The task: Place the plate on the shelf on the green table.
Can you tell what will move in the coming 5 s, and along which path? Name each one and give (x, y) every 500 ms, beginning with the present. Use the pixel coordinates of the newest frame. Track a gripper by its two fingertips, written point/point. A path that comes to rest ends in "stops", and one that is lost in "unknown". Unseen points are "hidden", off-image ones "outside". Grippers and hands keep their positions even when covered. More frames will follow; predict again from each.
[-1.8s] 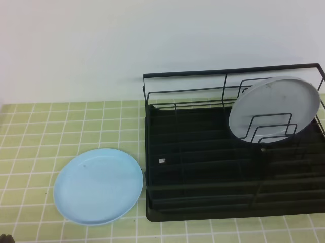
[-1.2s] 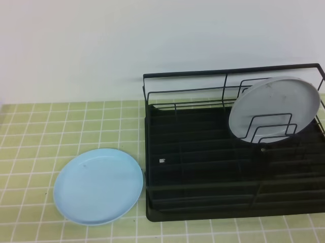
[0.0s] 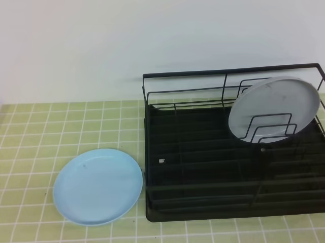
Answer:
light blue plate: (98, 186) (98, 186) (98, 186) (98, 186) (98, 186) (98, 185) (99, 180) (98, 167) (96, 128) (126, 116) (156, 127)
left gripper: outside (23, 143)/(27, 153) (24, 141)/(27, 156) (31, 147)/(31, 164) (48, 164)/(40, 178) (62, 177)/(49, 187) (63, 175)/(55, 180) (61, 164)/(58, 166) (52, 125)/(50, 127) (73, 107)/(70, 109) (99, 121)/(96, 123)

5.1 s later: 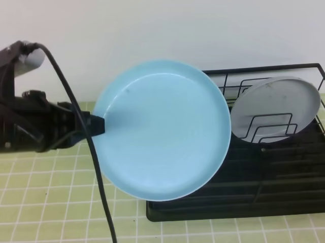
light blue plate: (161, 130) (169, 126) (170, 129) (171, 133) (173, 137) (188, 134) (204, 131) (220, 128) (271, 100) (273, 91) (275, 84)
left gripper: (104, 125)/(102, 127) (110, 121)/(107, 124) (111, 123)/(108, 126) (112, 125)/(110, 127) (113, 127)/(111, 129) (126, 131)/(123, 134) (139, 136)/(136, 138) (151, 141)/(148, 143) (133, 122)/(119, 130) (82, 114)/(76, 123) (41, 109)/(41, 119)
right gripper: outside outside outside outside (243, 127)/(249, 130) (253, 115)/(257, 117) (262, 102)/(266, 104) (271, 90)/(274, 91) (314, 61)/(315, 58) (308, 55)/(308, 49) (304, 52)/(302, 43)

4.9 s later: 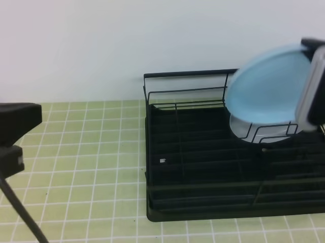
light blue plate: (275, 84) (276, 85) (275, 88) (274, 91) (274, 95) (271, 105) (269, 113) (268, 114) (274, 118) (277, 122) (276, 127)
left gripper: (41, 108)/(41, 118) (43, 110)/(43, 120) (43, 111)/(44, 122) (44, 112)/(44, 123) (44, 112)/(44, 124) (44, 112)/(44, 124) (44, 112)/(44, 124) (44, 112)/(44, 124) (40, 105)/(41, 117) (39, 101)/(39, 113) (39, 101)/(40, 113)
right gripper: (304, 51)/(302, 42) (305, 57)/(303, 48) (298, 59)/(296, 50) (293, 62)/(290, 53) (295, 68)/(292, 60) (293, 82)/(288, 67) (291, 95)/(284, 71) (291, 102)/(286, 65) (300, 108)/(296, 69) (306, 114)/(305, 75) (307, 120)/(312, 85)

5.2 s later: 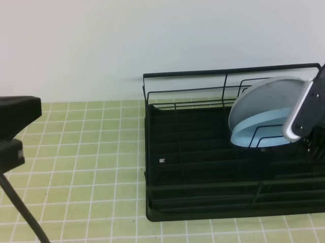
light blue plate: (276, 128) (276, 120) stops
left gripper: (40, 101)/(41, 112) (43, 98)/(44, 110) (44, 98)/(45, 110) (53, 119)/(53, 132) (32, 128)/(34, 141) (16, 150)/(19, 162) (10, 185)/(12, 194) (3, 220)/(6, 226) outside outside outside
right gripper: (307, 123)/(315, 87) (306, 127)/(316, 99) (311, 115)/(322, 94) outside outside outside outside outside outside outside outside

